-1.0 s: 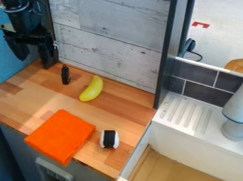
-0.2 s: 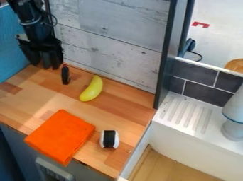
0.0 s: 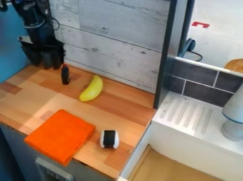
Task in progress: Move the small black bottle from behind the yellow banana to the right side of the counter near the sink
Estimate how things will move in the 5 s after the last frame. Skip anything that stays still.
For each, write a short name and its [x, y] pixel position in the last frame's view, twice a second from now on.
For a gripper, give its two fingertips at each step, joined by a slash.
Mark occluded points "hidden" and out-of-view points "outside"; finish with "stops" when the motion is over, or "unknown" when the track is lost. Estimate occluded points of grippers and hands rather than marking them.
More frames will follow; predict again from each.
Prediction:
small black bottle: [66, 74] [66, 74] [66, 74] [65, 74] [65, 74] [68, 73] [89, 68] [101, 101] [114, 112] [123, 114] [127, 115]
black robot gripper: [37, 66]/[56, 70] [45, 71]/[66, 72] [49, 71]/[68, 74] [54, 72]/[67, 75] [58, 74]/[65, 76] [62, 72]/[69, 75] [83, 66]/[90, 70] [96, 99]/[102, 104] [109, 109]/[115, 115] [118, 111]/[125, 117] [119, 111]/[128, 120]

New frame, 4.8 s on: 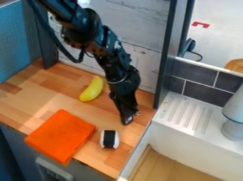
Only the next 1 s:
black robot gripper: [121, 113]/[128, 119] [116, 107]/[128, 119] [109, 96]/[125, 110]

